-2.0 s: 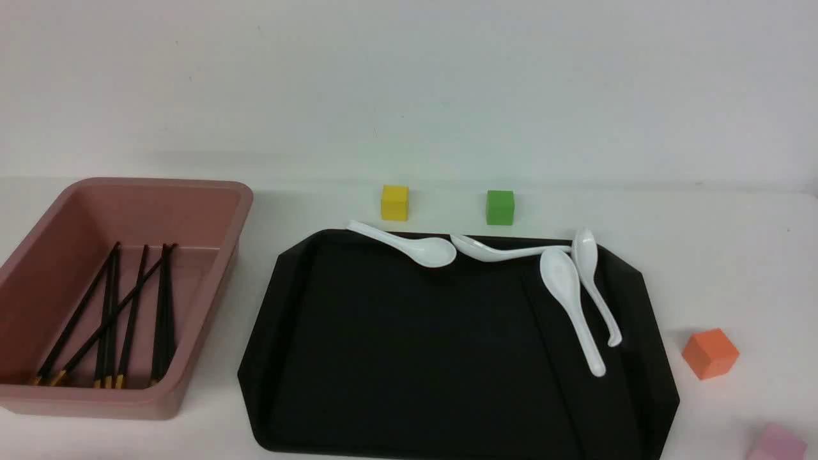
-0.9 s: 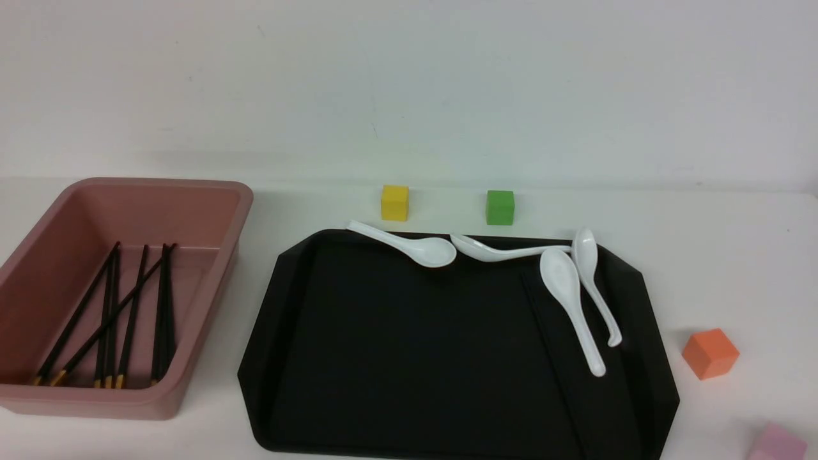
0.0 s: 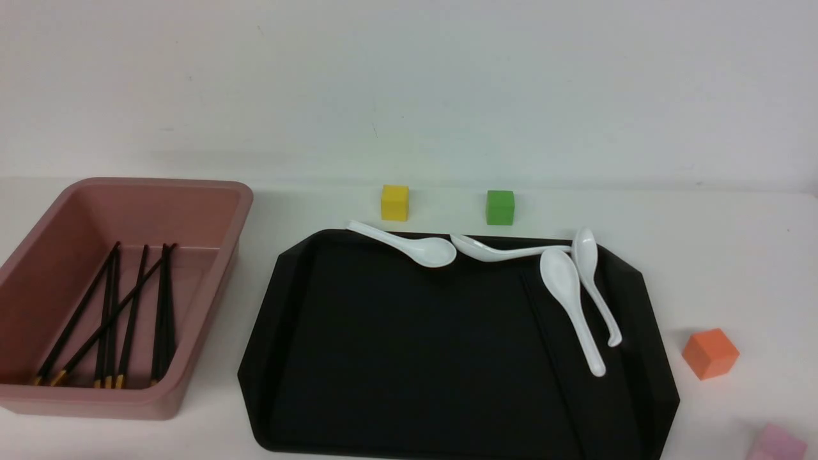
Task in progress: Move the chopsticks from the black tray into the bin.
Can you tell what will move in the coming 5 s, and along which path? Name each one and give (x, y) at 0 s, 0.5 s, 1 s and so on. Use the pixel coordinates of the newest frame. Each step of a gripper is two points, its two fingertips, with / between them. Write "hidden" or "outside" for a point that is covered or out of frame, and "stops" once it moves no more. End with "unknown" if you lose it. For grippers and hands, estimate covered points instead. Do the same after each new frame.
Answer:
black chopstick: (552, 362) (552, 362) (552, 362) (552, 362) (552, 362) (552, 362) (552, 362) (564, 351) (492, 268) (303, 159) (221, 236)
robot's right gripper: outside outside outside (630, 425)/(631, 425) (563, 394)/(588, 390) (553, 407)/(587, 400) (564, 412)/(579, 408) (578, 396)/(590, 394) (576, 337)/(589, 335) (244, 221)/(256, 220) (123, 277)/(144, 272)

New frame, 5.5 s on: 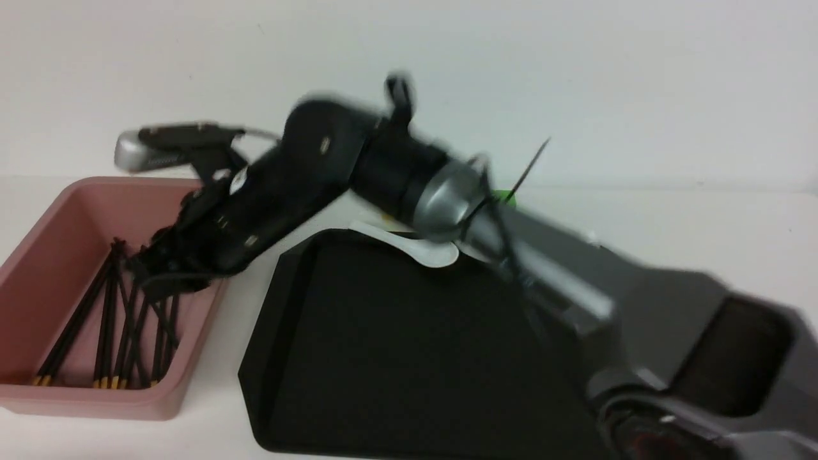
robot's right gripper: (153, 285)/(173, 278) (309, 42)/(310, 42) outside outside (760, 356)/(762, 354) (747, 343)/(751, 338) (745, 343)/(752, 336) (752, 359)/(760, 351) outside outside outside

